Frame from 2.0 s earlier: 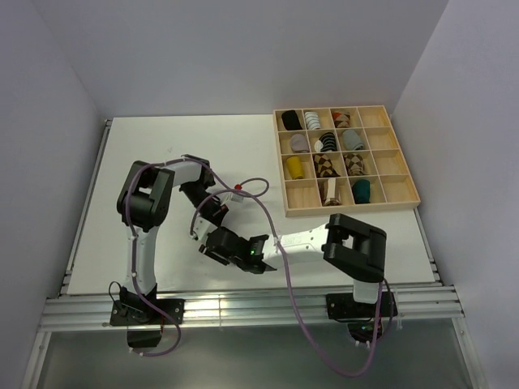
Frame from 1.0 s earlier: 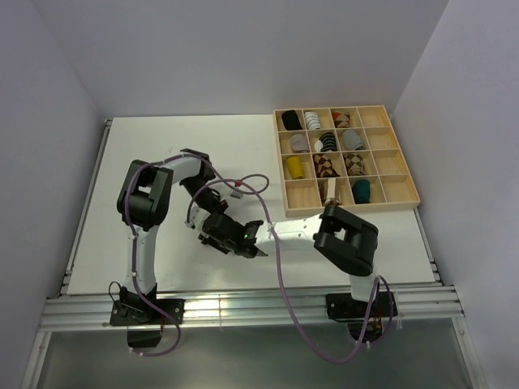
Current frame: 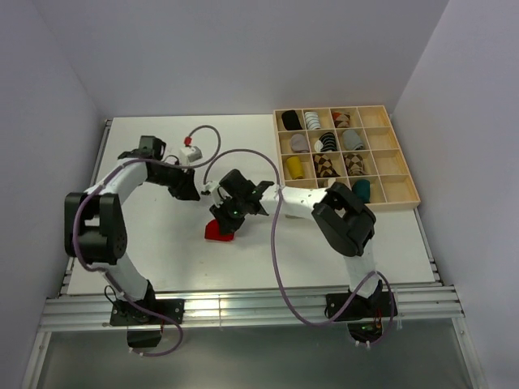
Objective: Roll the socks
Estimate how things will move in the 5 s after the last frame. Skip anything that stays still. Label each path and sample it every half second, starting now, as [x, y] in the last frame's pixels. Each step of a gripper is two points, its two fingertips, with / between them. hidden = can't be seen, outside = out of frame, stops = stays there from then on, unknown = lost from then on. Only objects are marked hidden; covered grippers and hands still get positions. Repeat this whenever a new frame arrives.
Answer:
red sock: [219, 230] [223, 229] [224, 228] [225, 228] [228, 226] [230, 225] [229, 225] [228, 227] [224, 241] [219, 251] hidden
robot's left gripper: [198, 195]/[200, 197] [189, 188]/[194, 195] [210, 216]/[212, 232] [219, 221]/[219, 235] [223, 225]/[223, 229] [226, 223]/[226, 228] [225, 225]/[225, 229] [226, 226]/[226, 229] [224, 241]/[224, 243] [217, 253]/[218, 254] [216, 255]/[217, 256]
robot's right gripper: [222, 233]/[223, 232] [225, 231]/[226, 230] [224, 230]/[225, 229] [225, 229]/[225, 229] [227, 226]/[228, 226] [237, 214]/[243, 213] [269, 198]/[277, 198] [266, 216]/[274, 212] [230, 236]/[238, 226] [226, 247]/[232, 236] [219, 262]/[224, 249]

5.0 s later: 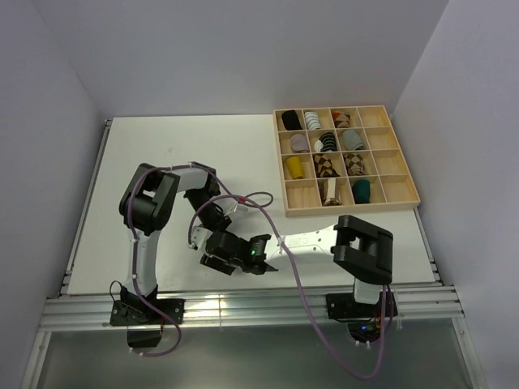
red sock: hidden hidden hidden hidden [223, 227] [242, 203] [276, 182] [303, 195] stops
robot's left gripper: [216, 255]/[216, 256] [216, 255]/[216, 256] [211, 253]/[212, 254] [209, 230]/[210, 231] [177, 175]/[179, 176] [170, 176]/[172, 177] [170, 175]/[173, 176] [172, 175]/[175, 176] [173, 178]/[176, 179] stops
robot's right gripper: [219, 262]/[225, 249] [219, 261]/[224, 247] [217, 256]/[219, 251] [218, 244]/[221, 239] [227, 235]/[231, 231] [244, 207]/[248, 204] [289, 177]/[295, 177] [302, 199]/[307, 199] [301, 200]/[306, 200] [294, 201]/[307, 201] [287, 181]/[313, 182]

